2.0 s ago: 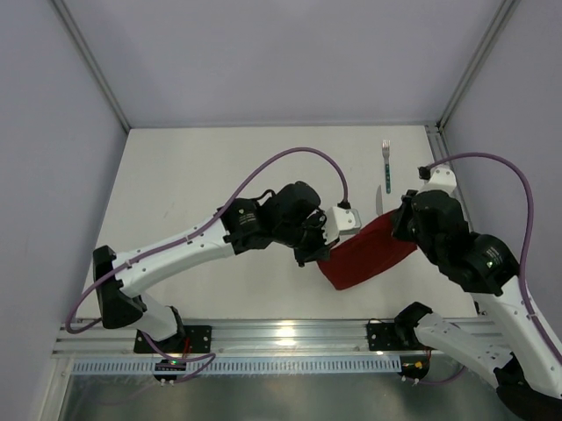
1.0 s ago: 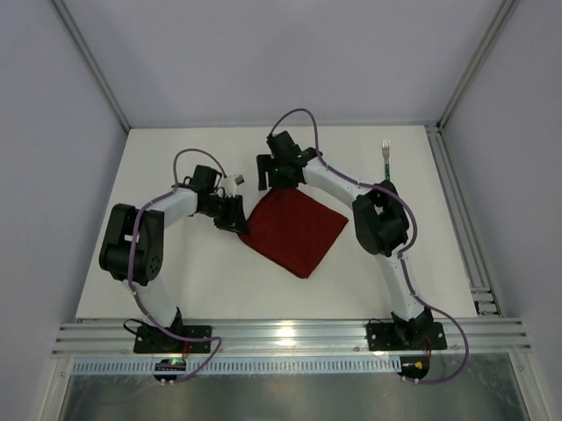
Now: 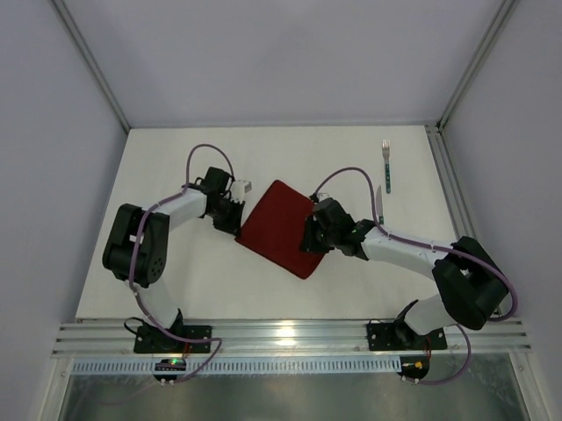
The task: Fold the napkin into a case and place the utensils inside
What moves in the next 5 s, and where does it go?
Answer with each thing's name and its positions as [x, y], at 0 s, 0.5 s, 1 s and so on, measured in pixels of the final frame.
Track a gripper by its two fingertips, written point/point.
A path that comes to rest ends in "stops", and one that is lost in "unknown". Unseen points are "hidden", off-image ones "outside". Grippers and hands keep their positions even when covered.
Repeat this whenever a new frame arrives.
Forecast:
dark red napkin: [292, 228] [281, 237] [277, 240] [277, 240] [271, 240] stops
robot's left gripper: [240, 236]/[240, 236] [227, 252]/[228, 253] [219, 246]/[225, 252] [228, 247]/[233, 252] [229, 258]/[234, 264] [231, 252]/[237, 269] [236, 250]/[241, 259] [233, 257]/[237, 265] [235, 253]/[241, 271] [230, 265]/[231, 287] [233, 265]/[233, 281]
robot's right gripper: [301, 248]/[305, 248] [289, 250]/[293, 250] [295, 274]/[297, 274] [307, 255]/[317, 255] [308, 236]/[314, 237] [299, 224]/[308, 224] [289, 241]/[290, 241] [295, 269]/[295, 269] [302, 263]/[302, 263] [297, 244]/[299, 244] [300, 244]/[302, 244]

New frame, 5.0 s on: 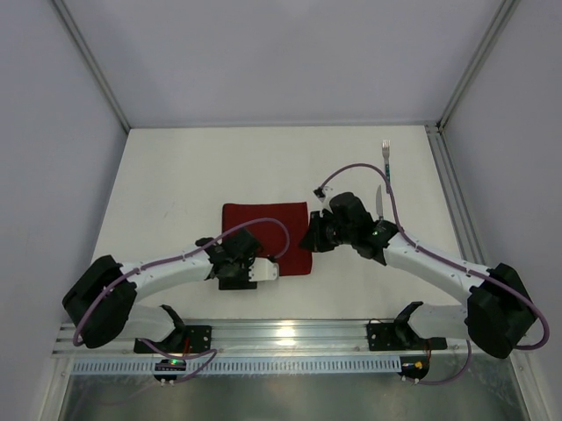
dark red napkin: [267, 239] [270, 235] [268, 237] [267, 239] [266, 242] [265, 246] [264, 252] [261, 257] [258, 253] stops
robot's left gripper: [232, 265]/[232, 283] [238, 270]/[238, 270] [234, 267]/[234, 267] [232, 269]/[232, 269] [232, 271]/[232, 271] [231, 272]/[231, 272] [228, 274]/[229, 280] [218, 271]/[222, 289] [218, 254]/[229, 277] [222, 249]/[231, 275] [227, 255]/[227, 255]
robot's right gripper: [300, 245]/[301, 245] [303, 242]/[305, 242] [296, 226]/[309, 210] [284, 290]/[290, 264] [269, 290]/[275, 265] [266, 274]/[268, 266] [267, 280]/[267, 280] [267, 288]/[267, 288] [257, 277]/[257, 277] [258, 273]/[258, 273] [256, 272]/[257, 268]

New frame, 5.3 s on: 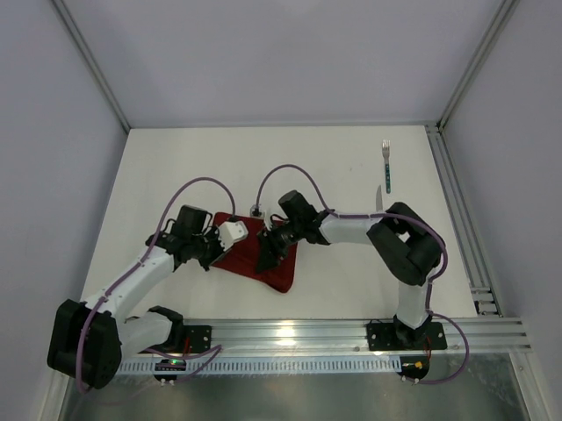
robot's left gripper: [224, 258]/[224, 258] [224, 259]/[224, 259] [227, 246]/[227, 246] [230, 242]/[230, 242] [230, 242]/[230, 242] [230, 241]/[230, 241] [230, 241]/[230, 241] [230, 241]/[230, 241] [228, 241]/[228, 241] [220, 235]/[225, 240] [221, 236]/[221, 236]
robot's right gripper: [256, 270]/[259, 262] [267, 254]/[267, 254] [267, 257]/[267, 257] [266, 259]/[267, 258] [271, 229]/[280, 224] [263, 258]/[277, 246] [265, 251]/[280, 238] [258, 260]/[273, 244] [270, 253]/[271, 251] [271, 252]/[271, 252] [267, 252]/[275, 245]

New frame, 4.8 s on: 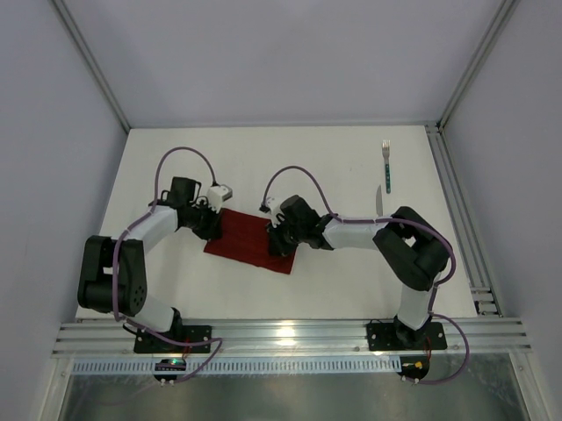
robot's left gripper: [221, 236]/[221, 236] [217, 236]/[217, 236] [211, 235]/[211, 235] [212, 238]/[212, 238] [212, 237]/[212, 237] [210, 236]/[213, 238] [195, 223]/[208, 229] [211, 225]/[212, 225] [212, 236]/[212, 236] stops
robot's right gripper: [270, 252]/[272, 251] [268, 236]/[274, 233] [270, 236]/[271, 236] [270, 236]/[274, 235] [267, 229]/[269, 228] [277, 244]/[278, 243] [278, 243]/[278, 243] [278, 242]/[278, 242] [257, 238]/[257, 237] [242, 250]/[243, 250] [269, 259]/[269, 259]

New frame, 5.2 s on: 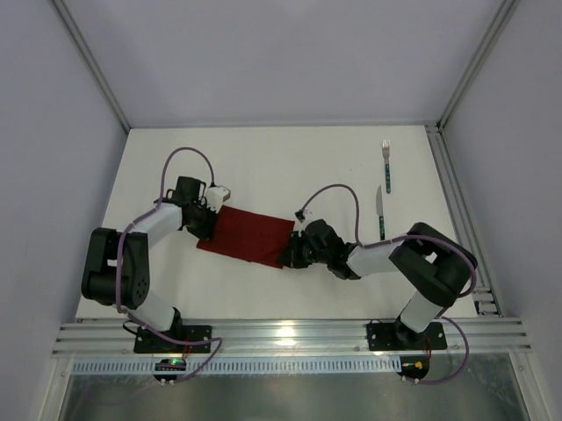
robot's left gripper: [211, 236]/[212, 236] [212, 236]/[213, 237] [211, 235]/[213, 236] [213, 236]/[216, 238] [210, 246]/[211, 247] [205, 215]/[219, 222] [210, 208]/[223, 212] [217, 211]/[221, 212] [216, 223]/[216, 223] [211, 226]/[211, 226] [214, 231]/[214, 231]
robot's right gripper: [278, 260]/[278, 260] [269, 238]/[270, 238] [253, 246]/[254, 246] [254, 245]/[254, 245] [255, 245]/[255, 245] [255, 246]/[256, 246] [255, 247]/[256, 246] [255, 246]/[256, 246] [258, 241]/[259, 241] stops

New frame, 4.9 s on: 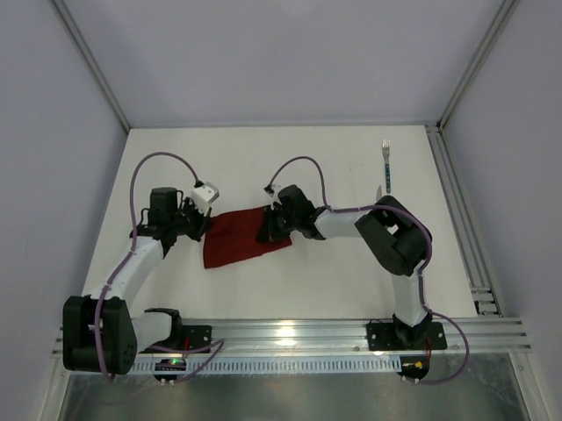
dark red napkin: [245, 237] [243, 240] [242, 246] [241, 246] [242, 245] [247, 243] [248, 244] [248, 244] [245, 246] [250, 249] [251, 253]
robot's left gripper: [212, 225]/[212, 225] [220, 245]/[220, 245] [229, 266]/[229, 266] [232, 273]/[232, 273] [232, 273]/[232, 273] [230, 271]/[230, 271] [230, 270]/[230, 270] [229, 270]/[229, 270] [228, 271]/[228, 271] [223, 256]/[228, 281] [238, 237]/[251, 263]
robot's right gripper: [258, 239]/[259, 239] [255, 236]/[256, 236] [254, 236]/[255, 236] [253, 236]/[254, 236] [255, 234]/[256, 234] [254, 221]/[267, 219] [241, 210]/[258, 210] [239, 210]/[258, 209] [250, 214]/[252, 214] [255, 222]/[255, 222] [258, 225]/[258, 225]

